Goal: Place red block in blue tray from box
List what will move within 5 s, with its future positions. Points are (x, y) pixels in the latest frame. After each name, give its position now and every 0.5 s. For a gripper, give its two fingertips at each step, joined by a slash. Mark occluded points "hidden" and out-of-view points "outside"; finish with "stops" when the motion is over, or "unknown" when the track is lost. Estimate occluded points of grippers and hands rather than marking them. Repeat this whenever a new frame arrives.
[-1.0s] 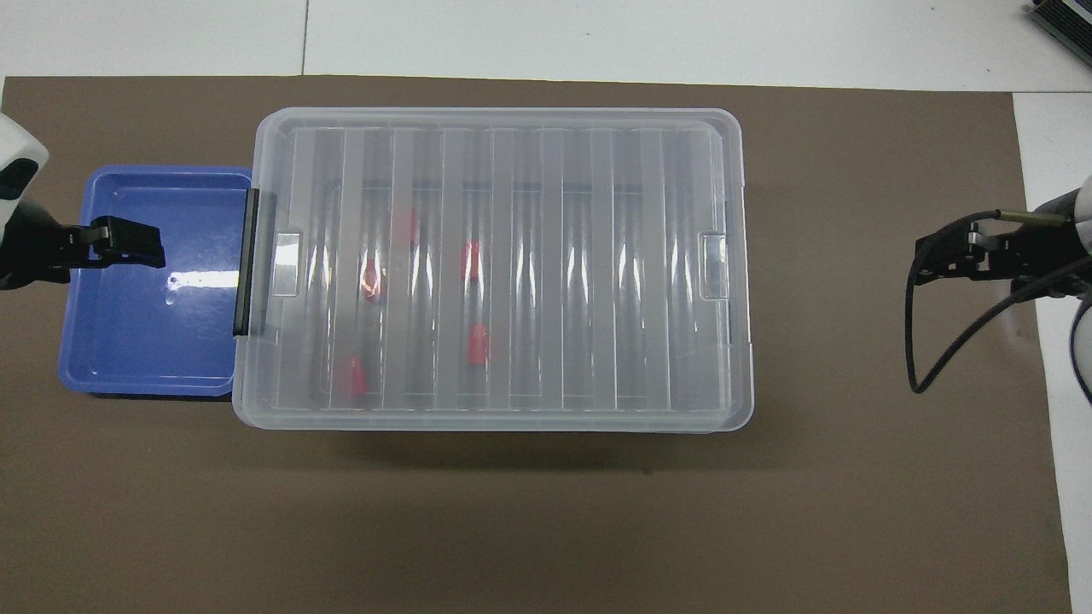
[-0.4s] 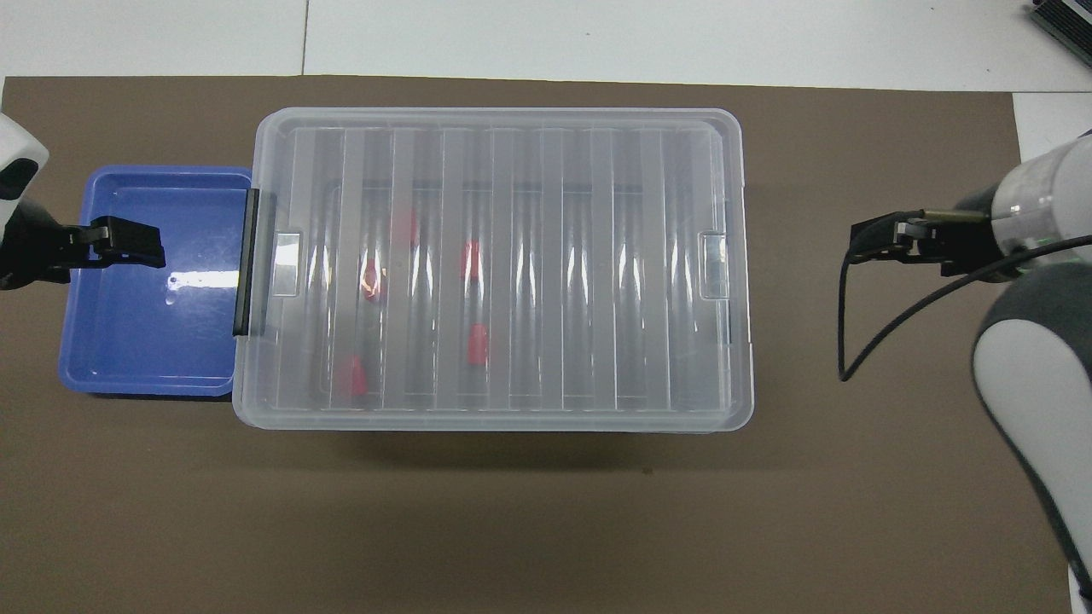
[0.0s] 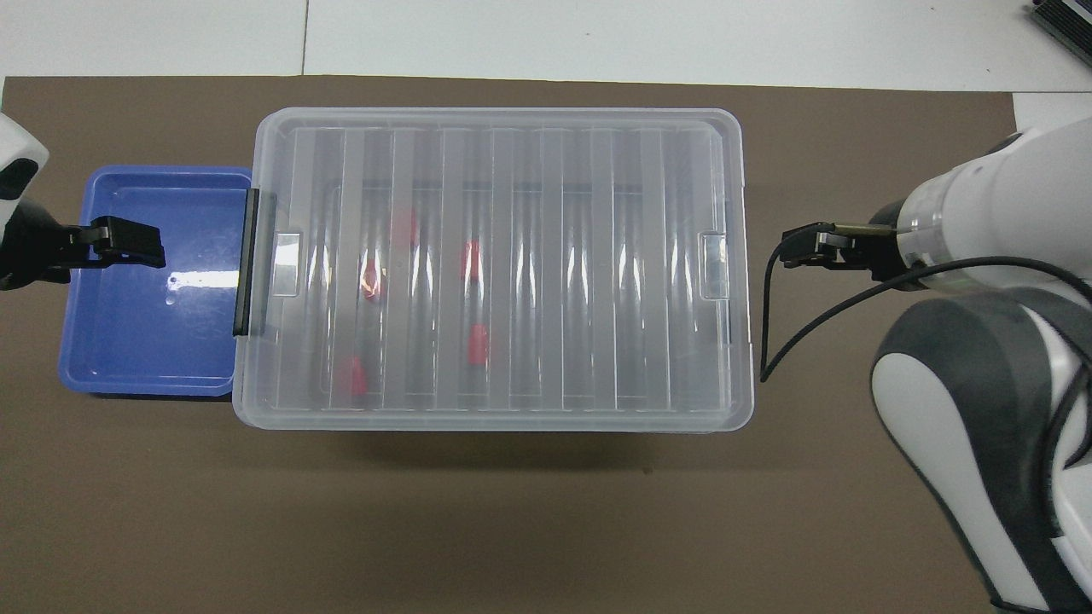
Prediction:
clear plastic box lid: (497, 268) (497, 268) (545, 268) (605, 269) (686, 273) stops
robot's left gripper: (152, 254)/(62, 270) (152, 254)/(62, 270) (152, 254)/(62, 270) (152, 254)/(62, 270) (152, 254)/(62, 270) (159, 254)/(68, 269) (274, 224)/(192, 251) (391, 227)/(328, 247) (398, 253)/(341, 265) (396, 262)/(344, 273) (378, 275)/(357, 279)
robot's right gripper: (831, 273)/(757, 261) (801, 303)/(732, 293) (835, 306)/(767, 297) (927, 304)/(858, 303) (985, 306)/(916, 310) (999, 302)/(927, 308) (1016, 291)/(928, 282) (1034, 294)/(940, 281) (1032, 296)/(938, 284) (1009, 298)/(945, 289) (968, 282)/(967, 282)

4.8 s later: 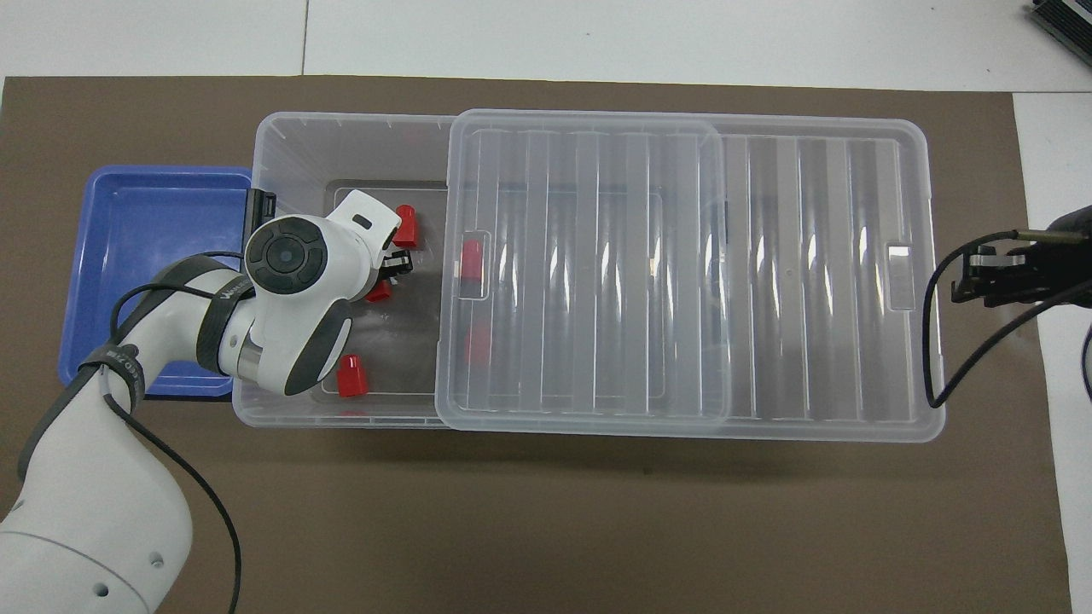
clear plastic box lid: (689, 273) (689, 273) (689, 273) (685, 273) (665, 273) (588, 271) (512, 269) (495, 268) stops
red block: (374, 280) (369, 294) (276, 301) (140, 284) (84, 271) (134, 274) (160, 282) stops
robot's left gripper: (384, 266)/(359, 272) (378, 278)/(357, 286) (289, 277)/(261, 289) (89, 269)/(59, 273) (117, 249)/(90, 250) (152, 259)/(129, 260) (172, 270)/(150, 271) (183, 265)/(121, 265) (105, 249)/(27, 247) (64, 268)/outside (50, 282)/outside
robot's right gripper: (980, 293)/(960, 290) (961, 267)/(960, 267) (982, 257)/(982, 256) (952, 254)/(952, 254) (897, 262)/(896, 262) (819, 265)/(818, 265) (755, 265)/(755, 265) (754, 264)/(754, 264) (848, 266)/(821, 264) (963, 268)/(879, 259) (1002, 298)/(910, 288)

